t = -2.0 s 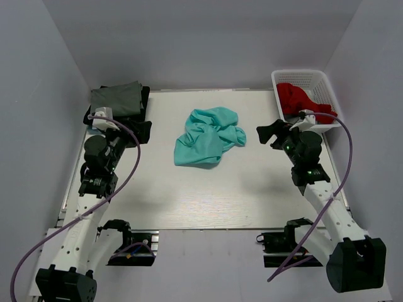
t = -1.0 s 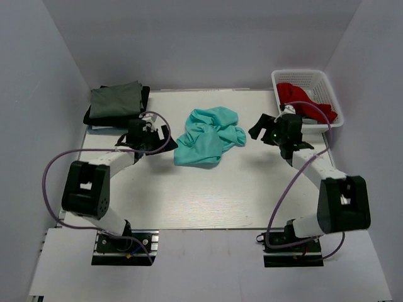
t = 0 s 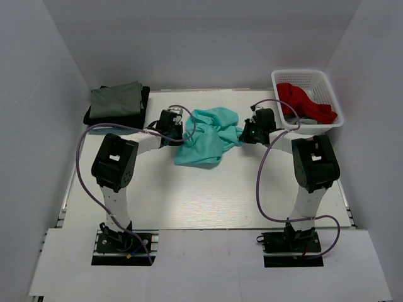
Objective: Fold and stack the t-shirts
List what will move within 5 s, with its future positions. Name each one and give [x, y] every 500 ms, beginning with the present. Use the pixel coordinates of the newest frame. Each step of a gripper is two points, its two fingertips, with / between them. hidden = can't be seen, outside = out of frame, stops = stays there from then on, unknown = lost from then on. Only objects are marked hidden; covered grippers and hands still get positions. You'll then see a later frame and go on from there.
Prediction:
teal t-shirt: [208, 137] [213, 134] [209, 137] [204, 158] [205, 160] [205, 160] [205, 160] [205, 160] [206, 159] [206, 157] [206, 155]
robot's left gripper: [182, 142]/[182, 142] [162, 107]/[162, 107] [119, 104]/[119, 104] [128, 98]/[128, 98] [146, 128]/[164, 122] [163, 169]/[179, 163] [175, 198]/[190, 193] [175, 200]/[189, 196] [185, 194]/[185, 194] [183, 186]/[183, 186] [180, 179]/[180, 179]
robot's right gripper: [240, 139]/[240, 139] [260, 111]/[260, 111] [302, 104]/[302, 104] [282, 113]/[282, 113] [252, 132]/[269, 138] [260, 136]/[276, 145] [260, 140]/[276, 149] [261, 139]/[277, 149] [260, 142]/[276, 151] [269, 156]/[286, 166] [275, 173]/[294, 181]

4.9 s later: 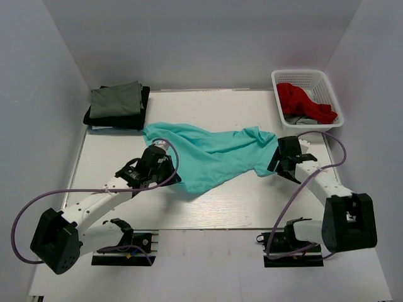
teal t-shirt: [207, 155] [205, 155] [205, 155] [208, 153] [228, 148] [252, 156] [259, 160] stops
robot's left gripper: [181, 179]/[181, 179] [179, 177]/[179, 177] [178, 179]/[178, 179] [178, 173]/[178, 173] [165, 133]/[165, 133] [180, 132]/[187, 132] [229, 180]/[241, 184] [247, 182]/[259, 189] stops
robot's right gripper: [275, 170]/[293, 179] [272, 163]/[289, 171] [270, 158]/[280, 163] [273, 158]/[273, 158] [293, 120]/[293, 120] [302, 118]/[302, 118] [297, 144]/[297, 144] [300, 148]/[300, 148] stops

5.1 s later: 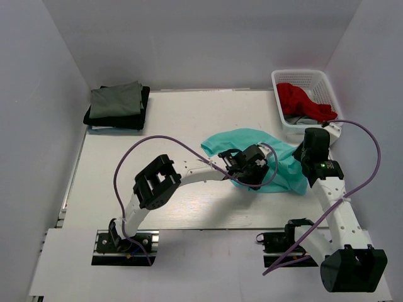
teal t-shirt: [259, 160] [259, 160] [259, 160] [258, 160] [258, 160] [257, 159] [263, 155] [247, 145] [242, 129] [223, 118] [230, 59]
robot's left gripper: [250, 181]/[260, 188] [254, 183]/[262, 188] [250, 182]/[259, 187] [245, 179]/[257, 187] [246, 181]/[248, 183] [240, 178]/[240, 178] [217, 139]/[217, 139] [157, 115]/[157, 115] [145, 75]/[145, 75] [151, 46]/[151, 46] [134, 36]/[134, 36]
robot's right gripper: [301, 151]/[301, 151] [302, 151]/[302, 151] [302, 151]/[302, 151] [302, 150]/[302, 150] [301, 150]/[301, 150] [301, 150]/[301, 150] [309, 144]/[309, 144] [330, 110]/[330, 110] [327, 71]/[327, 71] [291, 50]/[291, 50] [306, 37]/[306, 37]

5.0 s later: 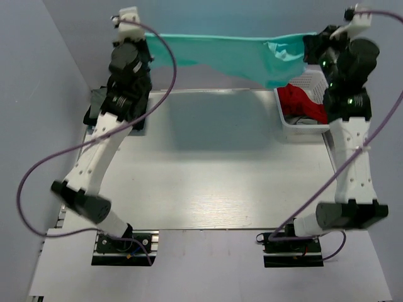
teal t-shirt: [230, 57] [220, 120] [217, 155] [217, 154] [216, 153] [218, 150] [218, 150] [218, 150] [219, 150] [218, 150] [212, 145]
robot's left gripper: [134, 36]/[134, 36] [155, 148]/[155, 148] [156, 177]/[156, 177] [154, 181]/[154, 181] [150, 177]/[150, 177] [142, 165]/[159, 155] [158, 162]/[176, 154] [160, 173]/[178, 167] [155, 176]/[173, 169] [157, 174]/[175, 167] [154, 181]/[172, 173]
robot's right gripper: [306, 37]/[306, 37] [271, 153]/[271, 153] [270, 184]/[270, 184] [271, 169]/[271, 169] [265, 161]/[265, 161] [257, 144]/[272, 150] [257, 153]/[273, 159] [245, 156]/[256, 161] [238, 138]/[253, 144] [241, 144]/[256, 148] [223, 148]/[237, 152]

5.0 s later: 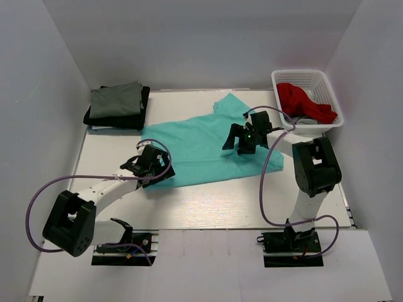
teal t-shirt: [212, 145] [212, 146] [212, 149] [216, 160] [218, 163] [217, 162] stops
robot's left gripper: [154, 181]/[172, 173] [156, 175]/[174, 168] [154, 181]/[172, 174] [149, 187]/[167, 179] [147, 157]/[166, 148] [145, 160]/[164, 152] [144, 150]/[162, 142] [138, 137]/[155, 128] [143, 134]/[153, 129] [149, 135]/[151, 134] [151, 136]/[151, 136]
robot's right gripper: [223, 148]/[237, 152] [244, 141]/[261, 146] [253, 157]/[269, 166] [254, 173]/[270, 181] [227, 170]/[240, 173] [220, 164]/[232, 168] [220, 142]/[233, 144] [231, 101]/[248, 104] [237, 101]/[253, 103] [237, 105]/[253, 106] [241, 108]/[242, 108]

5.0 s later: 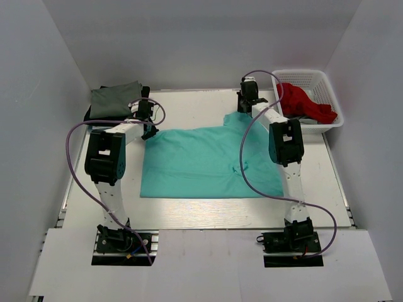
teal t-shirt: [215, 160] [215, 161] [215, 164] [214, 171] [213, 174] [213, 174] [213, 174] [212, 175] [212, 175] [207, 165] [200, 162]
robot's left gripper: [151, 136]/[151, 136] [149, 135]/[149, 135] [149, 139]/[149, 139] [141, 144]/[141, 144] [139, 159]/[143, 156] [129, 158]/[145, 145] [149, 160]/[166, 151] [148, 162]/[165, 154] [150, 162]/[166, 153] [146, 174]/[163, 165] [182, 203]/[200, 198]
robot's right gripper: [241, 108]/[242, 108] [245, 111]/[245, 111] [261, 122]/[261, 122] [269, 139]/[269, 139] [264, 161]/[266, 161] [246, 167]/[263, 169] [222, 169]/[236, 168] [225, 178]/[240, 176] [219, 177]/[232, 175] [213, 166]/[228, 166] [194, 132]/[207, 129]

